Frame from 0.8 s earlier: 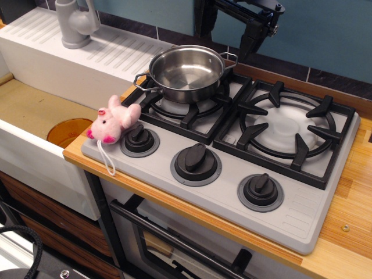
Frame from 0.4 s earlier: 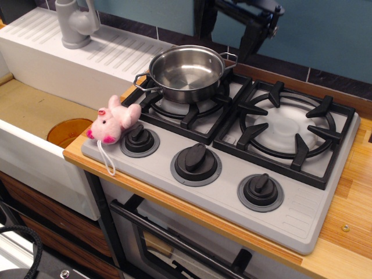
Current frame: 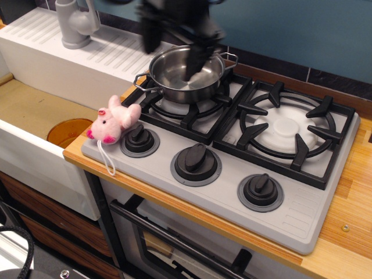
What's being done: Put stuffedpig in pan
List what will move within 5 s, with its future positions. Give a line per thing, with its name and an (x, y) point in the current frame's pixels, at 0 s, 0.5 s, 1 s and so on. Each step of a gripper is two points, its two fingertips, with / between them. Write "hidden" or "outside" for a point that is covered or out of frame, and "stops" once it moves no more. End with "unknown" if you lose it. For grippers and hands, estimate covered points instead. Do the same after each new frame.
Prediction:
pink stuffed pig: (113, 121) (113, 121) (113, 121) (113, 122) (111, 123) (110, 125) (112, 105) (115, 79) (147, 43) (174, 26) (185, 36)
black robot gripper: (149, 53)/(187, 80) (131, 65)/(166, 92) (113, 77)/(144, 105) (99, 89)/(127, 117) (102, 102)/(125, 124) (106, 115)/(122, 131) (110, 96)/(125, 112) (114, 68)/(129, 85) (147, 34)/(162, 50) (176, 20)/(189, 33) (185, 22)/(203, 36)

